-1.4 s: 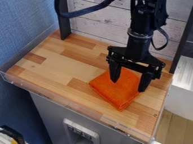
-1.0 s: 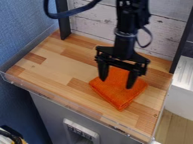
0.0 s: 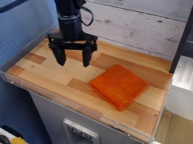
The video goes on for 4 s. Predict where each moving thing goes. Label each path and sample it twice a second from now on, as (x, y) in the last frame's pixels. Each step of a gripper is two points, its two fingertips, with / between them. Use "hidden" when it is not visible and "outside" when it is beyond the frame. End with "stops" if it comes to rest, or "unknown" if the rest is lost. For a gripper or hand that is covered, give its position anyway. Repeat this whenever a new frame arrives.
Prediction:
black robot gripper: (62, 66)/(86, 66) (61, 63)/(78, 63) (60, 60)/(70, 60) (61, 73)/(67, 73) (62, 81)/(65, 81) (62, 83)/(66, 83) (61, 81)/(64, 81) (56, 75)/(59, 76) (53, 72)/(56, 72)

